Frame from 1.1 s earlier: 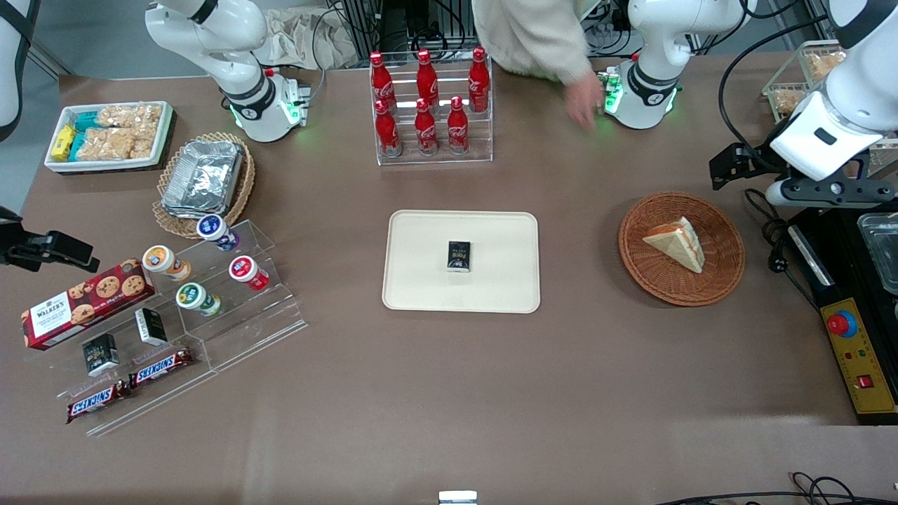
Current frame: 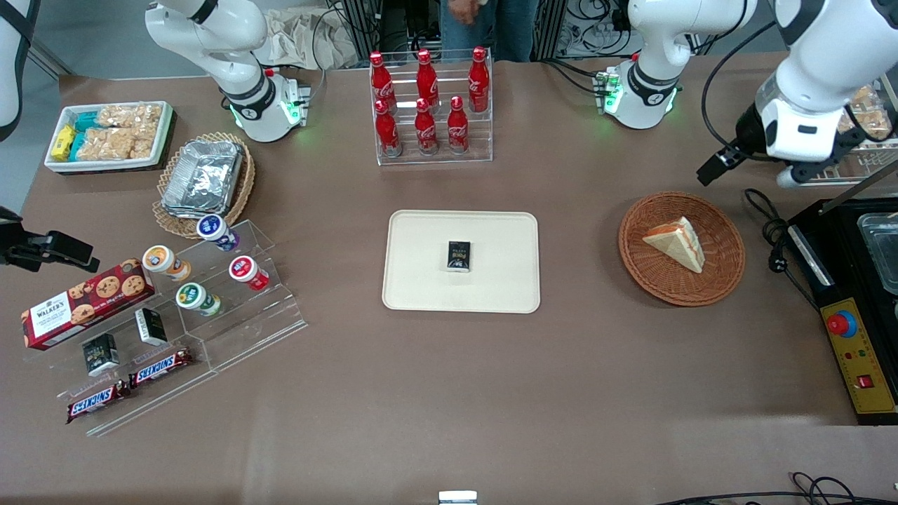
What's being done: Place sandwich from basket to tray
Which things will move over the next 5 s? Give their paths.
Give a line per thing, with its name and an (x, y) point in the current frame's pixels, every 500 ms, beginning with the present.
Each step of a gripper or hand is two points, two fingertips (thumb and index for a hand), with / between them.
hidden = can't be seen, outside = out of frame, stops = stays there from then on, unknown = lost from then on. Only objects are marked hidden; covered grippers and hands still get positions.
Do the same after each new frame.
triangular sandwich: (678, 243) (678, 243) (678, 243) (681, 241) (693, 232) (697, 224) (608, 215) (543, 230) (523, 255) (519, 264) (519, 264)
gripper: (761, 171)/(805, 188) (731, 204)/(766, 218) (701, 234)/(725, 240) (682, 246)/(696, 237) (691, 233)/(708, 224) (692, 221)/(711, 213) (597, 210)/(623, 208) (531, 225)/(557, 225) (513, 250)/(537, 252) (505, 262)/(539, 263) (500, 265)/(548, 266)
human hand: (473, 18)/(469, 25) (453, 27)/(447, 35) (445, 31)/(438, 40) (465, 25)/(460, 33) (468, 22)/(463, 30) (470, 20)/(464, 29) (451, 27)/(446, 36) (438, 34)/(432, 43) (466, 25)/(460, 34) (498, 15)/(492, 23) (522, 10)/(516, 18)

